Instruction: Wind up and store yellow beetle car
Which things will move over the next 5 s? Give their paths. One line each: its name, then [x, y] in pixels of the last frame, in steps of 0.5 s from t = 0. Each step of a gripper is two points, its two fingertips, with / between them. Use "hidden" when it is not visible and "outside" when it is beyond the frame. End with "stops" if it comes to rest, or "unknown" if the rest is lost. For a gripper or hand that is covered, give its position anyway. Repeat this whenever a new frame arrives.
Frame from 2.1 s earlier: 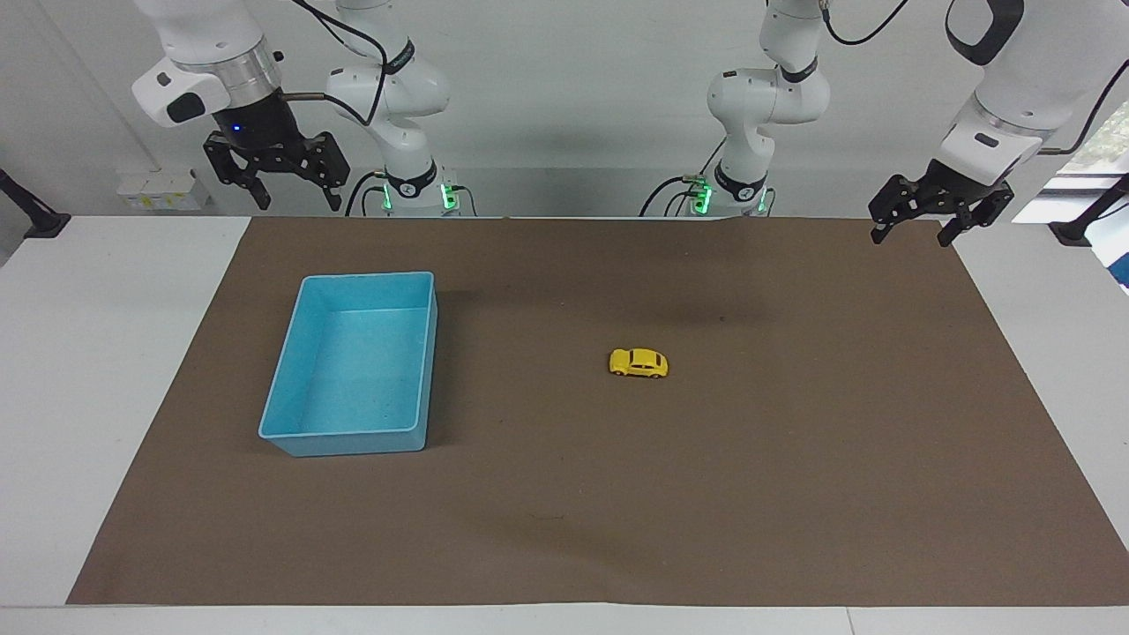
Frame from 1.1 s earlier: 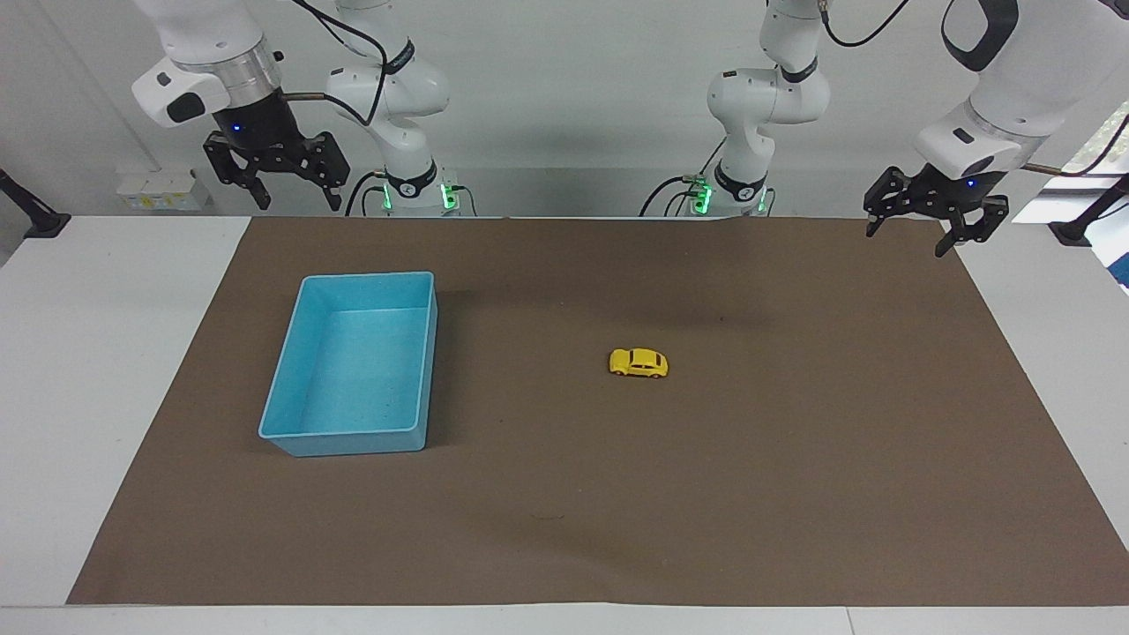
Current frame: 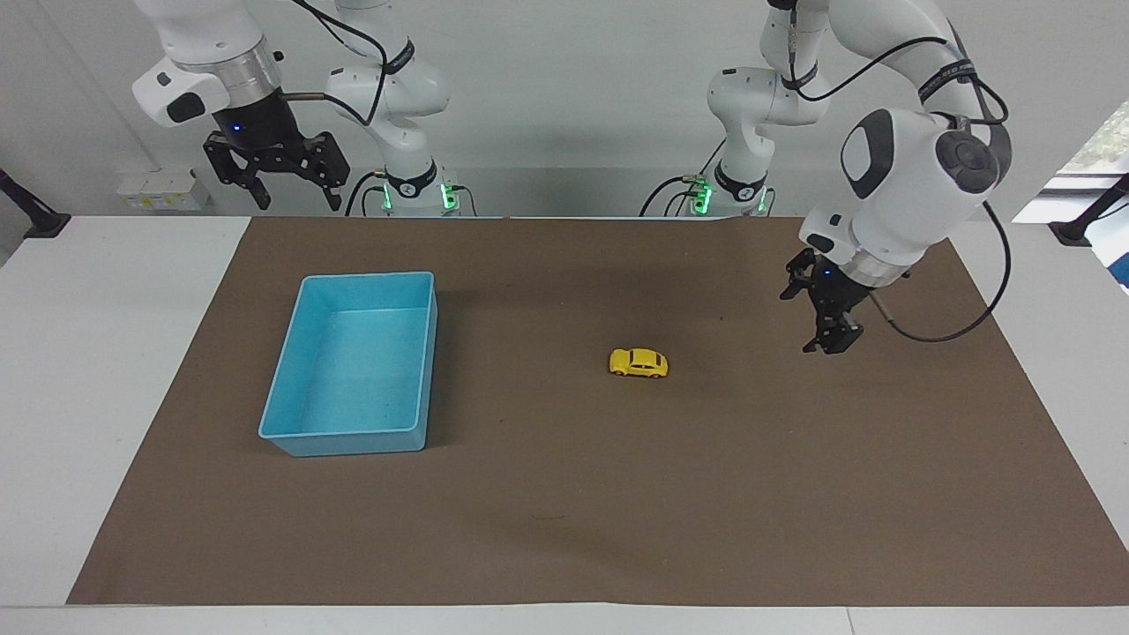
yellow beetle toy car: [639, 363] [639, 363] [639, 363] [639, 363] [639, 363] [638, 361] [629, 356] [637, 355] [662, 358] [688, 360] [715, 363]
robot's left gripper: [789, 300]/[811, 348] [722, 320]/[734, 366] [663, 321]/[673, 364] [651, 328]/[661, 369] [633, 334]/[642, 374] [634, 346]/[640, 370] [631, 347]/[635, 366] [624, 342]/[628, 361] [660, 348]/[664, 367] [686, 350]/[690, 370] [714, 353]/[718, 372]

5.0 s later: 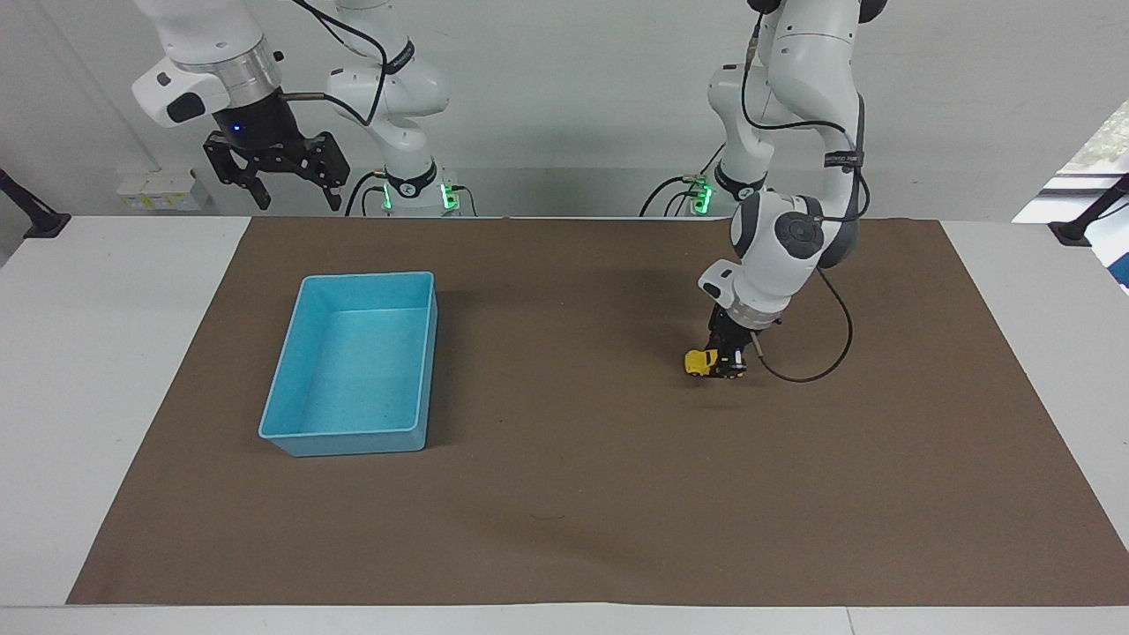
yellow beetle toy car: [714, 363] [721, 363] [631, 354] [483, 338] [467, 334] stops
robot's left gripper: [712, 353]/[717, 372] [722, 351]/[726, 373] [742, 332]/[753, 375] [793, 337]/[832, 376] [838, 333]/[900, 348] [878, 290]/[941, 295] [876, 274]/[939, 280] [885, 275]/[946, 277] [874, 265]/[936, 267] stops
robot's right gripper: [268, 204]/[334, 206] [268, 204]/[334, 206] [268, 204]/[334, 206] [265, 207]/[331, 209] [264, 208]/[330, 209] [273, 209]/[341, 201] [309, 207]/[369, 181] [354, 220]/[393, 181] [396, 242]/[419, 200] [442, 276]/[455, 235] [450, 295]/[460, 255]

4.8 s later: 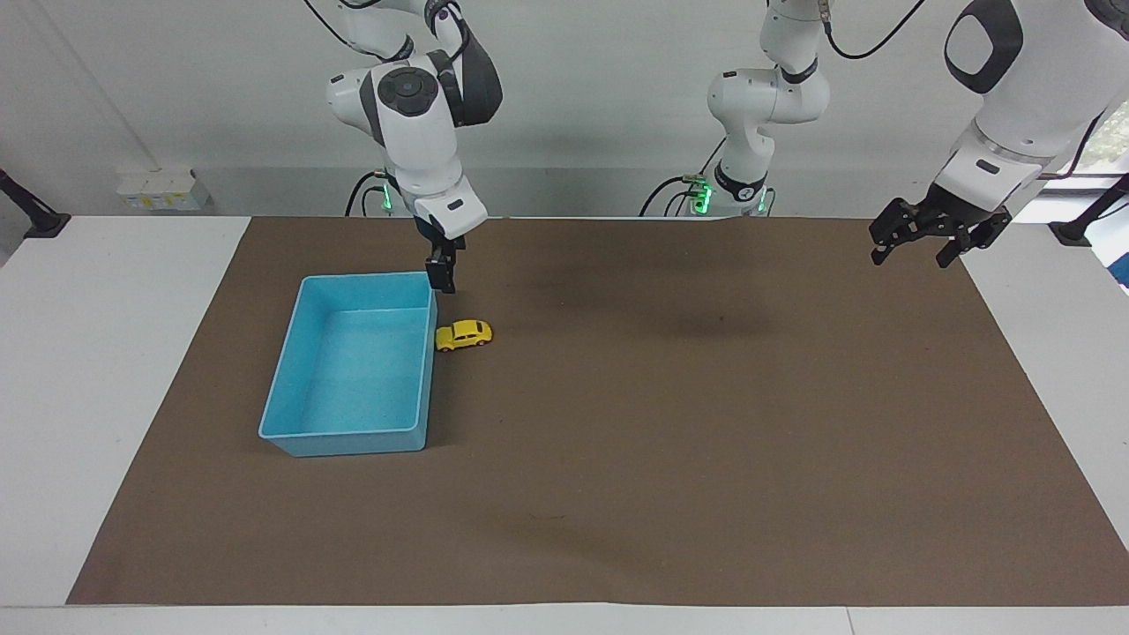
yellow beetle toy car: [464, 335] [464, 335] [464, 335] [464, 335] [464, 335] [467, 337] [480, 342] [477, 334] [426, 322] [375, 315] [362, 325]
robot's right gripper: [449, 291]/[460, 250] [453, 305]/[461, 265] [459, 327]/[466, 288] [461, 342]/[466, 304] [462, 347]/[465, 314] [461, 343]/[462, 325] [473, 351]/[474, 333] [478, 343]/[480, 324] [428, 328]/[432, 307] [365, 324]/[368, 303] [357, 332]/[360, 312]

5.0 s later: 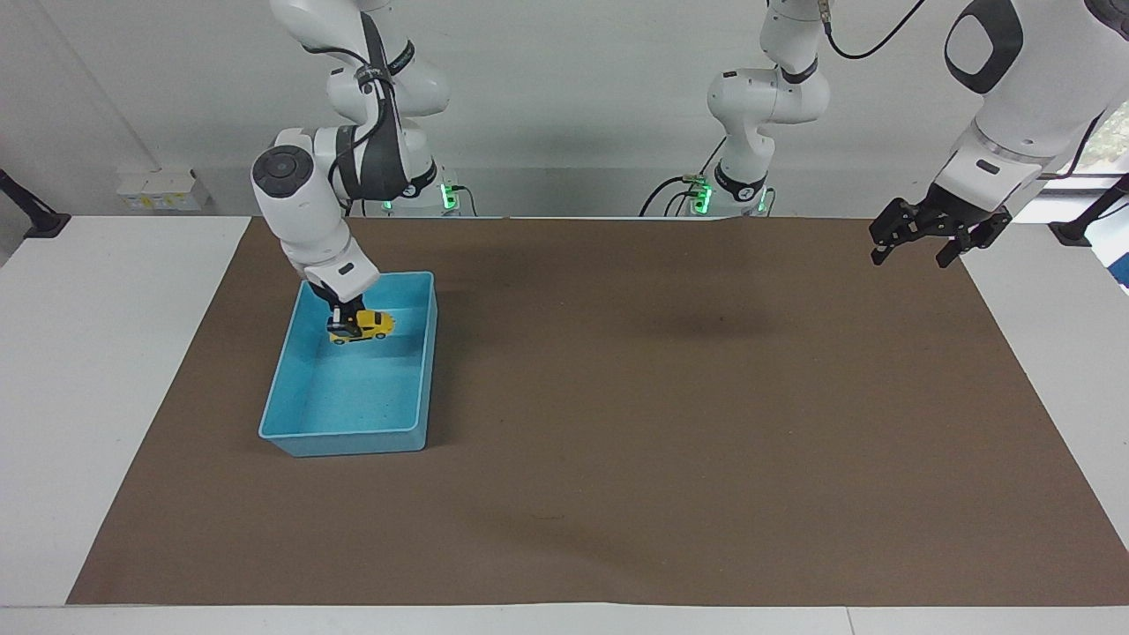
yellow beetle toy car: [362, 326] [355, 353] [363, 367] stops
robot's right gripper: [356, 334]/[359, 314] [350, 358]/[354, 339] [358, 374]/[362, 355] [354, 383]/[362, 344] [341, 352]/[360, 309] [296, 302]/[336, 262] [282, 271]/[337, 242] [304, 253]/[367, 243] [264, 233]/[331, 229] [253, 240]/[321, 236] [241, 238]/[310, 234]

